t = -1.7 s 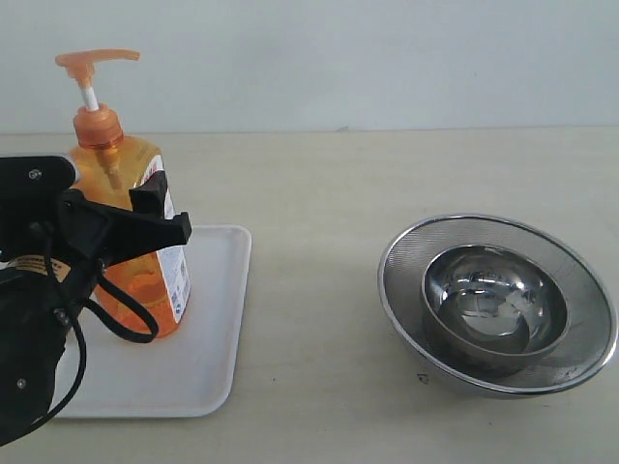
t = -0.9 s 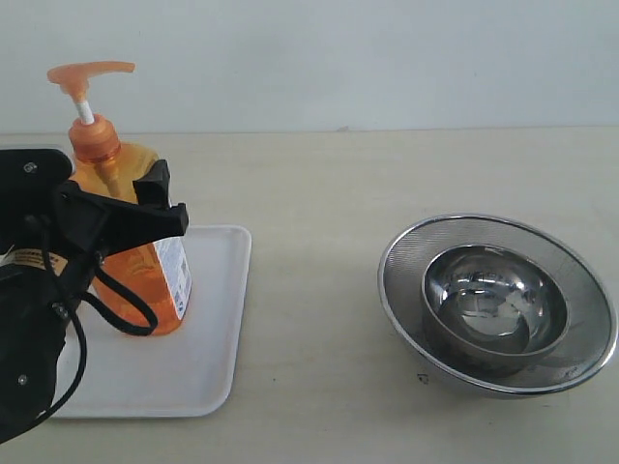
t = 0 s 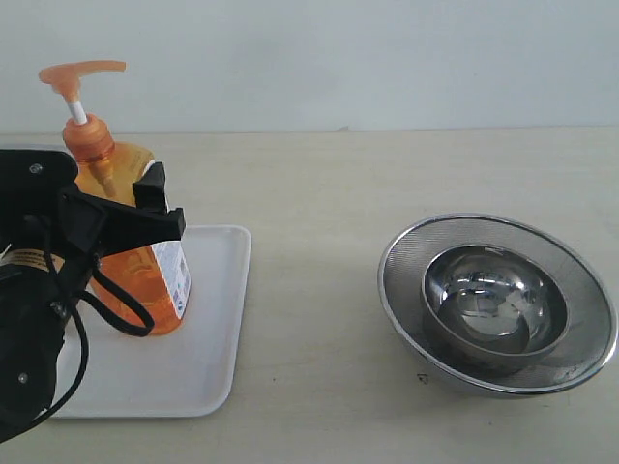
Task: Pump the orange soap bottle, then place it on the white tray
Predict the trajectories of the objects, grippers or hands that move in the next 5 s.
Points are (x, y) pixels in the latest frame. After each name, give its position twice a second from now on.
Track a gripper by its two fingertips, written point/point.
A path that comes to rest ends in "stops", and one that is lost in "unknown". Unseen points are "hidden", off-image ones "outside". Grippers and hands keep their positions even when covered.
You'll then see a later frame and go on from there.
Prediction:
orange soap pump bottle: (125, 221) (131, 221) (136, 221) (137, 221) (139, 223) (141, 226) stops
robot's left gripper: (67, 169)/(156, 172) (86, 169)/(172, 177) (94, 174)/(179, 181) (94, 181)/(195, 190) (79, 168)/(184, 182) (78, 198)/(181, 219) (51, 183)/(151, 218) (58, 267)/(144, 314) (98, 314)/(108, 320) outside (23, 240)/(29, 240)

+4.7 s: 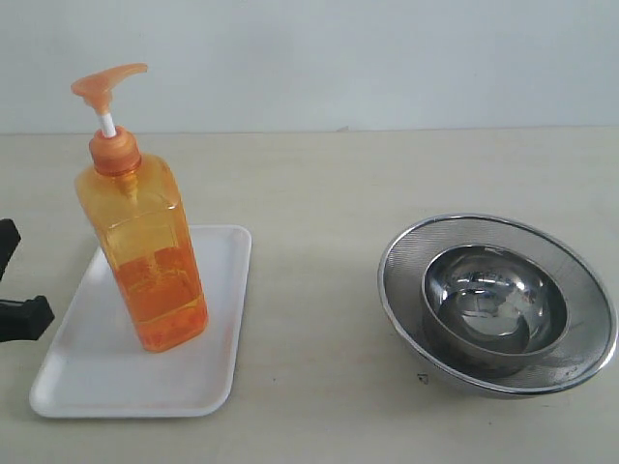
orange soap pump bottle: (143, 230) (145, 227) (147, 224) (150, 221) (156, 221) stops
robot's left gripper: (0, 226)/(6, 226) (62, 241)/(68, 242) (106, 209)/(111, 209) (89, 193)/(94, 194) (96, 176)/(101, 176) (108, 175)/(113, 176) (23, 205)/(28, 205) (97, 263)/(101, 267) (92, 268)/(97, 276) outside outside

